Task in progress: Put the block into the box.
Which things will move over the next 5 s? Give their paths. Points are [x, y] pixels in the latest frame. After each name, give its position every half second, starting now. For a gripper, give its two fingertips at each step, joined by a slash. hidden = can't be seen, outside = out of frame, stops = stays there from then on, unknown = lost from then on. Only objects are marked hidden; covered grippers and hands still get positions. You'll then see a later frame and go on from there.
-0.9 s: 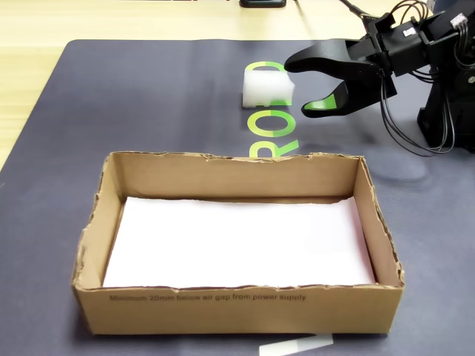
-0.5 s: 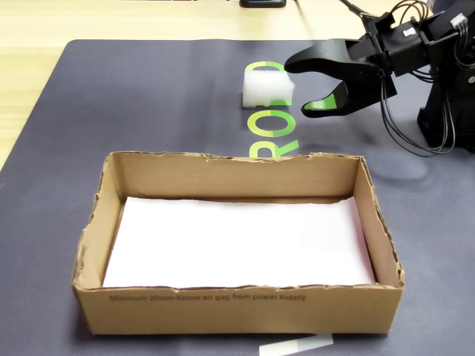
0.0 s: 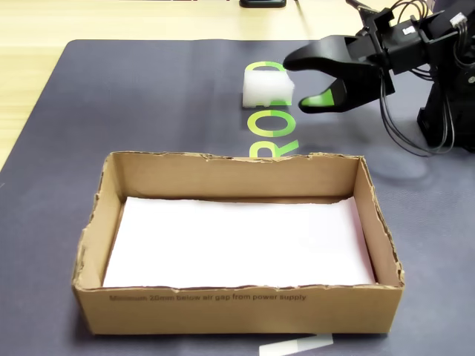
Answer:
black gripper with green pads: [284, 65]/[300, 106] [281, 57]/[295, 99] [274, 61]/[296, 100] [270, 60]/[299, 99] [272, 53]/[303, 99] [258, 36]/[286, 81] [263, 54]/[280, 93] [253, 62]/[262, 95] [251, 68]/[260, 98] [249, 74]/[262, 102] [248, 79]/[264, 106]

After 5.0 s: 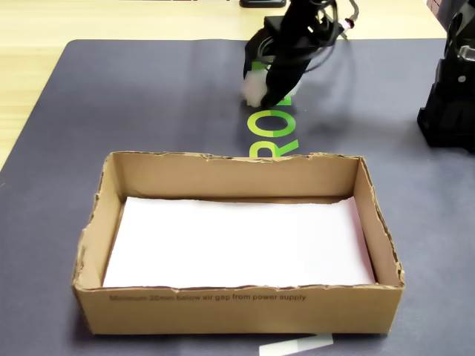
white foam block: [270, 86] [251, 55] [249, 63] [269, 97] [301, 125] [295, 160] [296, 210] [299, 219] stops
black gripper with green pads: [248, 79]/[264, 106] [224, 47]/[250, 78] [221, 62]/[248, 87] [249, 105]/[270, 120] [292, 139]/[303, 147] [315, 133]/[318, 153] [288, 114]/[296, 139] [245, 52]/[263, 86] [257, 40]/[276, 73] [270, 39]/[283, 74] [279, 38]/[286, 76]

